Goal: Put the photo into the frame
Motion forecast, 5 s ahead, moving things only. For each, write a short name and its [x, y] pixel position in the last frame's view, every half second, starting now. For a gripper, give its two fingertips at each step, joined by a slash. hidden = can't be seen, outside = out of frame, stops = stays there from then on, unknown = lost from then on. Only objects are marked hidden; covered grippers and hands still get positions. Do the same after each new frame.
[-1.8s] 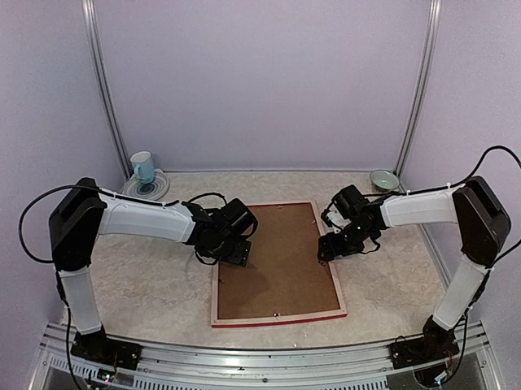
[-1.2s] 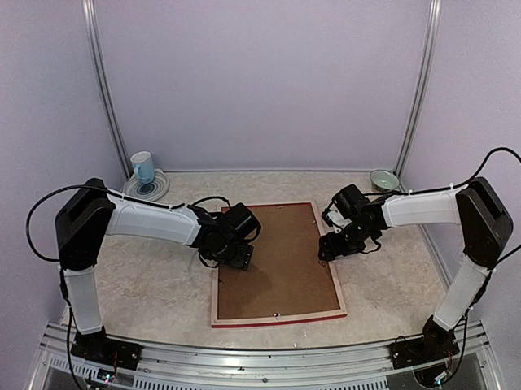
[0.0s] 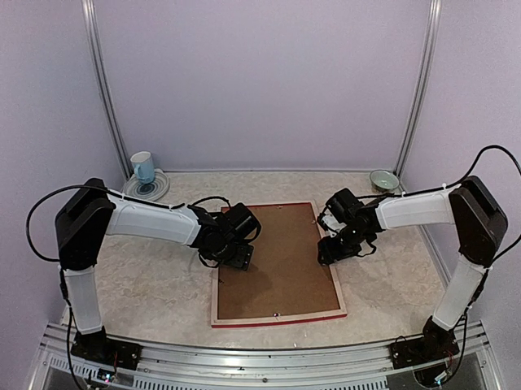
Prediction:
robot's left gripper: [222, 254]/[246, 261] [222, 254]/[246, 261] [221, 254]/[245, 261] [221, 254]/[245, 261] [221, 254]/[245, 261] [221, 254]/[245, 261] [217, 250]/[244, 257] [202, 233]/[235, 239] [191, 241]/[223, 246] [197, 251]/[229, 258] [200, 264]/[222, 269]
robot's right gripper: [320, 261]/[335, 256] [321, 259]/[332, 256] [326, 258]/[331, 257] [322, 263]/[338, 259] [325, 263]/[334, 261] [326, 261]/[332, 261] [318, 249]/[335, 248] [311, 227]/[336, 222] [300, 202]/[325, 193] [306, 193]/[327, 182] [304, 198]/[323, 187]

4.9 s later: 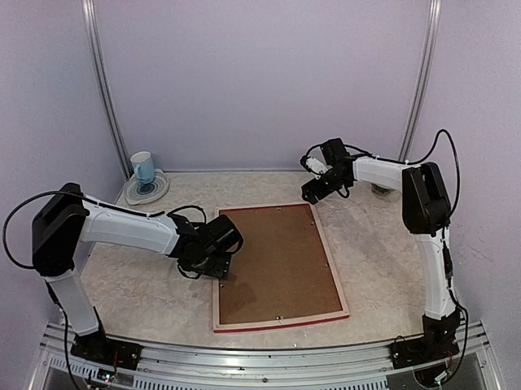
red wooden picture frame with brown backing: [274, 265] [271, 264] [265, 262] [260, 257] [261, 258] [261, 258] [261, 258] [258, 256] [254, 250] [250, 241] [252, 242]
robot's left gripper: [199, 264]/[223, 269] [201, 261]/[218, 264] [197, 251]/[214, 254] [196, 228]/[213, 230] [197, 210]/[221, 212] [180, 250]/[213, 255] [187, 279]/[220, 285] [196, 282]/[229, 288] [195, 268]/[228, 273] [177, 243]/[209, 241] [168, 243]/[199, 239]
robot's right gripper: [304, 198]/[322, 187] [306, 207]/[325, 197] [309, 208]/[329, 200] [316, 211]/[337, 204] [317, 216]/[337, 206] [307, 205]/[320, 189] [306, 213]/[314, 203] [313, 211]/[316, 207] [323, 215]/[326, 214] [329, 239]/[332, 239] [320, 232]/[345, 228]

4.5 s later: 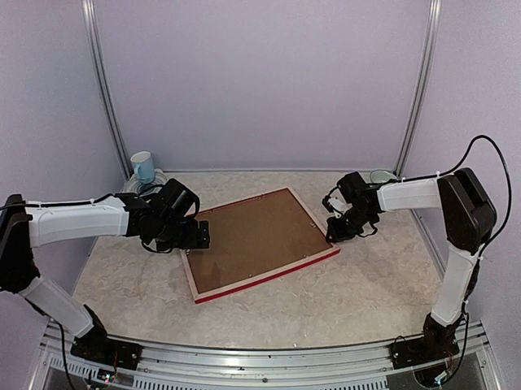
robot's left gripper: [177, 243]/[209, 241] [168, 243]/[199, 239] [158, 246]/[188, 239] [164, 248]/[192, 239] [171, 245]/[198, 236] stops
robot's right gripper: [329, 239]/[332, 239] [320, 232]/[345, 228] [312, 209]/[337, 205] [314, 204]/[337, 201] [313, 228]/[331, 224] [313, 232]/[327, 227] [315, 230]/[328, 226] [318, 229]/[326, 226] stops

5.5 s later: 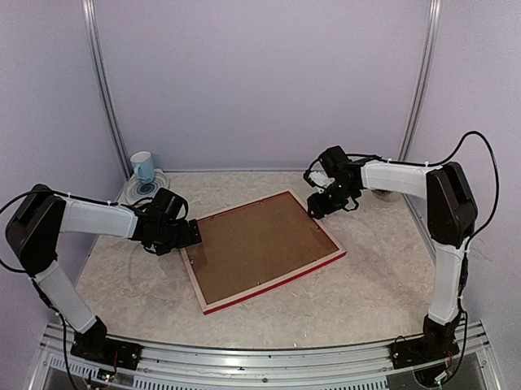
robot's left gripper: [173, 246]/[200, 237] [172, 249]/[199, 240] [172, 250]/[199, 242] [184, 241]/[200, 236] [193, 224]/[212, 218] [188, 238]/[207, 236] [182, 245]/[197, 245] [181, 245]/[196, 244] [179, 237]/[194, 236] [181, 240]/[196, 239] [182, 242]/[197, 241]
robot's right gripper: [309, 216]/[322, 210] [315, 219]/[326, 214] [315, 232]/[327, 227] [319, 245]/[334, 242] [324, 247]/[339, 245] [323, 239]/[339, 238] stops

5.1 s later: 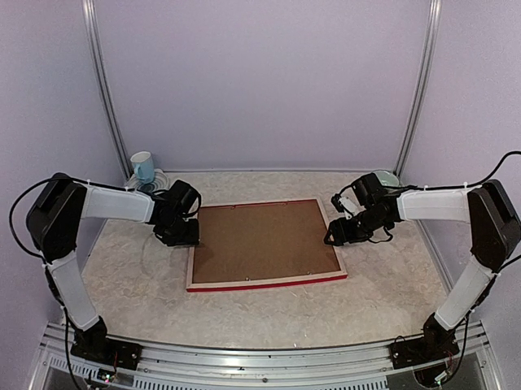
robot's left gripper: [183, 241]/[197, 240] [183, 241]/[197, 240] [183, 241]/[198, 240] [183, 242]/[199, 241] [183, 243]/[198, 242] [188, 243]/[196, 242] [190, 242]/[194, 241] [177, 224]/[198, 219] [204, 213]/[235, 221] [257, 226]/[276, 251] [270, 263]/[279, 285]
robot's right gripper: [325, 241]/[341, 239] [325, 241]/[341, 239] [325, 241]/[342, 239] [325, 241]/[342, 239] [325, 241]/[342, 239] [325, 241]/[342, 239] [325, 241]/[342, 239] [325, 241]/[343, 238] [326, 231]/[351, 227] [334, 220]/[359, 219] [345, 211]/[371, 211]

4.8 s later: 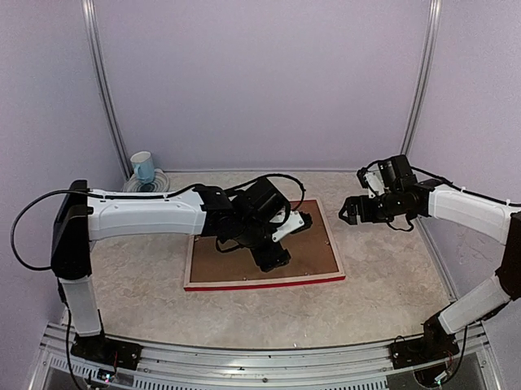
red wooden picture frame with brown backing: [260, 243] [260, 243] [259, 244] [252, 244] [251, 238] [251, 236] [250, 236] [249, 235] [249, 234] [252, 230] [256, 227]
robot's left gripper: [275, 241]/[286, 265] [264, 272]/[272, 290] [264, 281]/[267, 290] [264, 280]/[265, 283] [267, 266]/[269, 269] [269, 262]/[270, 265] [267, 263]/[269, 267] [266, 257]/[270, 268] [263, 238]/[275, 274] [256, 239]/[263, 270] [259, 246]/[260, 252]
robot's right gripper: [340, 215]/[367, 214] [346, 211]/[372, 211] [347, 210]/[373, 210] [345, 220]/[370, 221] [340, 229]/[355, 244] [336, 238]/[342, 258] [336, 235]/[337, 247] [336, 238]/[336, 243] [338, 234]/[338, 240] [341, 227]/[341, 233] [343, 224]/[343, 230]

